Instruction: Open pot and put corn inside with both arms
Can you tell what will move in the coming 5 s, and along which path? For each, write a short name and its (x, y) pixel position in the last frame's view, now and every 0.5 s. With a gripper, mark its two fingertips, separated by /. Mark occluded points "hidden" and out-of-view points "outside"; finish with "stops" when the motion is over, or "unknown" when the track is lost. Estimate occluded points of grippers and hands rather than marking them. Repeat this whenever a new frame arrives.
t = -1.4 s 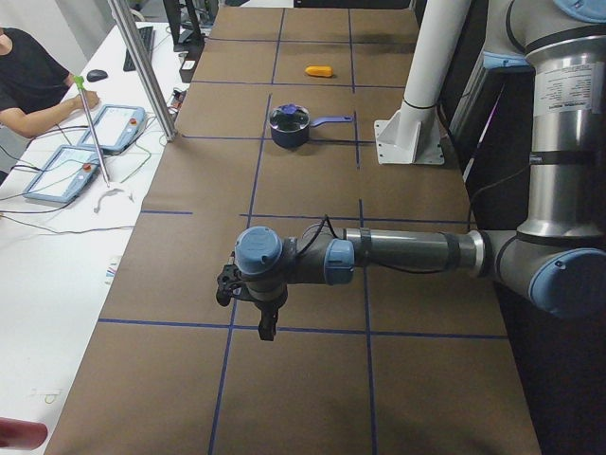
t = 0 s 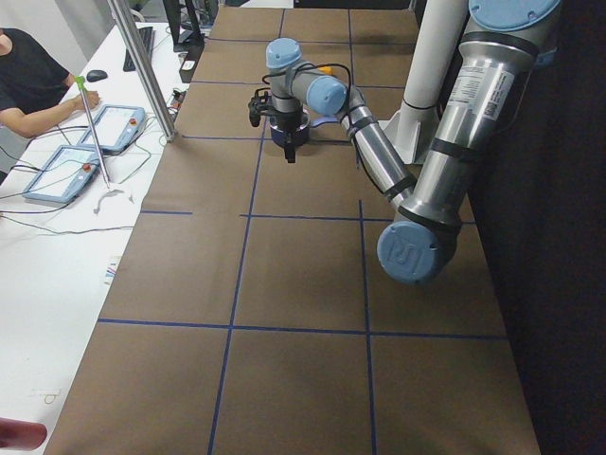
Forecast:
glass lid with blue knob: (289, 117) (289, 117) (289, 117) (289, 117) (289, 117) (289, 117) (289, 117) (289, 117) (288, 115) (288, 121) (289, 141)
left gripper: (291, 163)/(290, 158) (290, 130)/(289, 126) (289, 108)/(288, 104) (289, 109)/(287, 104) (288, 109)/(287, 104) (289, 111)/(288, 106) (290, 113)/(289, 108) (289, 113)/(289, 109) (288, 111)/(288, 107) (288, 117)/(288, 113) (289, 139)/(289, 134)

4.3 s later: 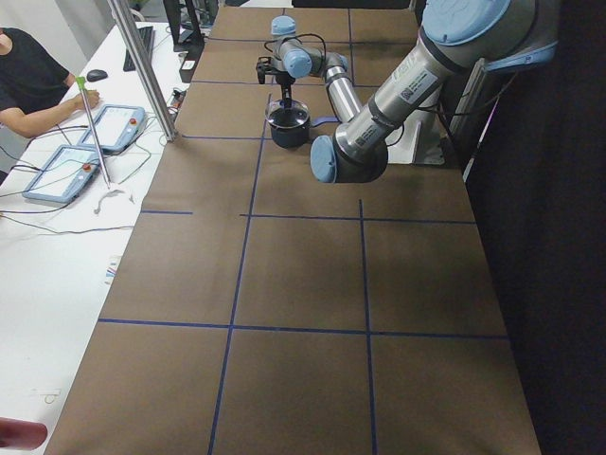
glass lid with blue knob: (287, 113) (289, 133) (290, 153) (290, 166) (289, 178) (289, 186) stops
left gripper: (287, 108)/(287, 104) (289, 130)/(289, 126) (290, 152)/(290, 147) (290, 165)/(290, 160) (289, 177)/(289, 171) (288, 184)/(288, 177) (287, 179)/(287, 173) (286, 173)/(286, 167) (287, 166)/(287, 161) (286, 164)/(285, 158) (283, 167)/(282, 161)
right gripper: outside outside (294, 26)/(294, 23) (294, 32)/(295, 29) (296, 40)/(296, 37) (297, 47)/(298, 44) (301, 53)/(302, 50) (307, 61)/(308, 58) (315, 70)/(315, 67) stops

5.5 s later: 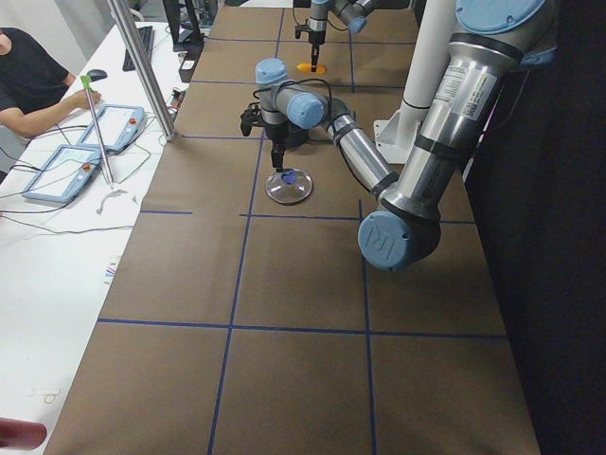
yellow corn cob: (312, 68) (303, 79) (295, 90) (287, 101) (288, 115) (290, 129) stops
left gripper: (278, 172)/(277, 165) (273, 206)/(273, 199) (267, 241)/(269, 234) (262, 276)/(264, 268) (262, 299)/(266, 291) (263, 320)/(267, 312) (264, 328)/(267, 320) (264, 336)/(268, 329) stops
right gripper: (313, 72)/(314, 68) (305, 83)/(306, 79) (297, 94)/(298, 89) (288, 106)/(289, 100) (287, 105)/(289, 100) (286, 104)/(289, 99) (282, 78)/(284, 74) (278, 52)/(279, 48) (282, 32)/(282, 28) (293, 17)/(293, 14) (300, 11)/(300, 9)

